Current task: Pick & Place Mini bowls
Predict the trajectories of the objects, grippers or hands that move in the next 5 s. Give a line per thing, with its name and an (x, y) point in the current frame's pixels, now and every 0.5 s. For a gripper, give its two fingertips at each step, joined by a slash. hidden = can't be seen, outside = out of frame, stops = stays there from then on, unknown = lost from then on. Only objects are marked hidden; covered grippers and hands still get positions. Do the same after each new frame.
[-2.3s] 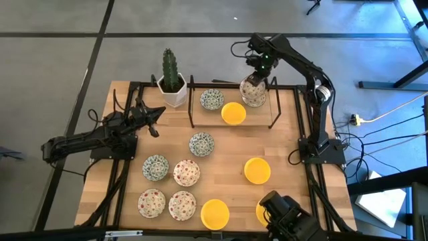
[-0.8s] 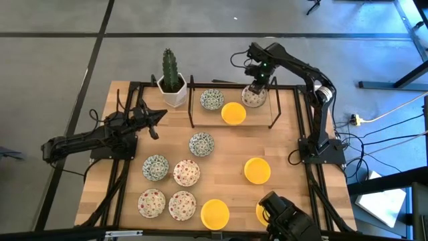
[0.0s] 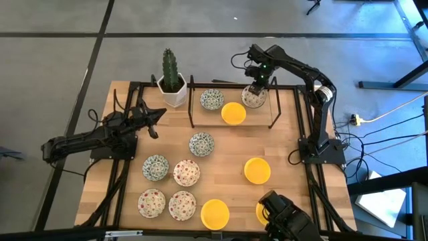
robot's right gripper: (256, 90)/(257, 88) (256, 90)/(258, 85) (255, 91)/(258, 84) (253, 94)/(255, 87) (251, 95)/(253, 88) (252, 90)/(254, 83) (234, 76)/(234, 70) (266, 127)/(266, 127) (274, 133)/(273, 132) (266, 131)/(266, 130) (267, 133)/(267, 132)

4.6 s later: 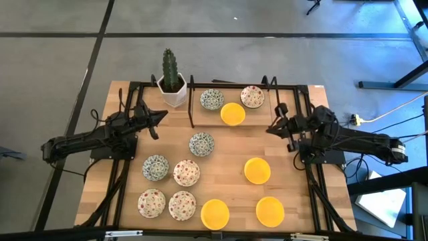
robot's left gripper: (168, 112)/(168, 112) (168, 112)/(168, 112) (174, 130)/(174, 130) (183, 137)/(183, 137) (191, 139)/(191, 139) (192, 150)/(192, 150) (192, 156)/(192, 156) (199, 149)/(199, 149) (203, 143)/(203, 143) (203, 148)/(203, 148) (187, 152)/(187, 152)
robot's right gripper: (266, 131)/(266, 130) (268, 135)/(268, 134) (269, 141)/(269, 140) (274, 143)/(274, 142) (264, 136)/(264, 135) (267, 144)/(267, 144) (266, 146)/(266, 146) (269, 142)/(268, 141) (263, 143)/(263, 142) (260, 140)/(260, 139) (260, 140)/(260, 139)

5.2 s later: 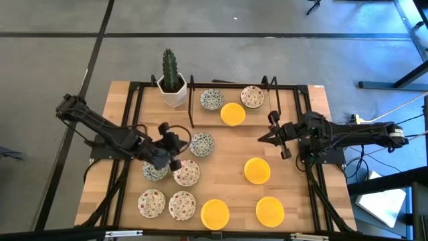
robot's left gripper: (188, 142)/(188, 143) (199, 145)/(200, 149) (204, 133)/(205, 141) (193, 139)/(195, 145) (190, 133)/(193, 139) (189, 132)/(193, 138) (188, 132)/(191, 138) (188, 133)/(192, 138) (191, 135)/(194, 140) (193, 136)/(196, 141) (195, 137)/(196, 138)
robot's right gripper: (259, 140)/(258, 139) (260, 131)/(260, 131) (257, 135)/(257, 135) (257, 139)/(257, 138) stops

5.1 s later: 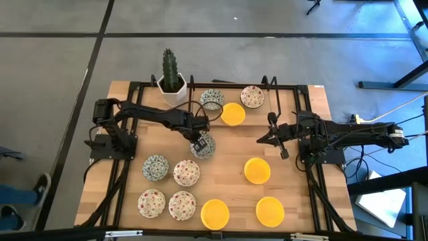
blue patterned bowl: (203, 146) (200, 139) (178, 112) (190, 101) (205, 92) (216, 85) (213, 91) (213, 97) (213, 101) stops
robot's left gripper: (196, 137)/(196, 137) (195, 127)/(195, 127) (168, 99)/(168, 99) (189, 69)/(189, 69) (206, 60)/(206, 60) (213, 76)/(213, 76) (208, 82)/(208, 82) (210, 88)/(210, 88) (209, 93)/(209, 93) (208, 93)/(209, 95) (207, 86)/(209, 91)

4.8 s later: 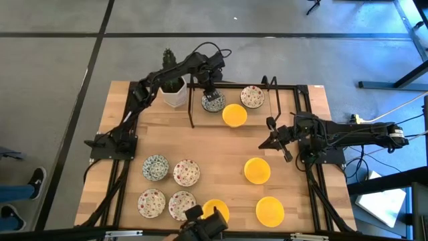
robot's left gripper: (208, 91)/(210, 95) (201, 96)/(201, 99) (187, 127)/(187, 128) (186, 132)/(186, 132) (186, 132)/(186, 133) (186, 133)/(186, 133) (186, 135)/(186, 135) (186, 130)/(186, 130) (186, 130)/(186, 130) (187, 134)/(187, 134) (184, 127)/(184, 127)
robot's right gripper: (259, 147)/(259, 147) (260, 150)/(260, 150) (259, 151)/(258, 150) (235, 143)/(235, 143) (229, 132)/(229, 132) (232, 126)/(232, 126) (225, 143)/(225, 143) (264, 150)/(264, 150) (264, 141)/(264, 141) (257, 153)/(257, 153) (214, 165)/(213, 162)

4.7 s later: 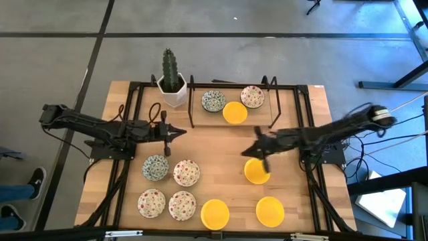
red floral bowl: (187, 173) (187, 173) (187, 173) (189, 173) (193, 172) (202, 162) (230, 111) (247, 85) (248, 92) (251, 92) (253, 93)
robot's right gripper: (240, 155)/(240, 155) (204, 170)/(204, 161) (194, 169)/(195, 157) (194, 168)/(196, 158) (193, 160)/(193, 160) (195, 157)/(195, 157) (234, 92)/(235, 91) (253, 70)/(253, 69) (252, 81)/(253, 81) (255, 86)/(255, 85) (260, 86)/(260, 86)

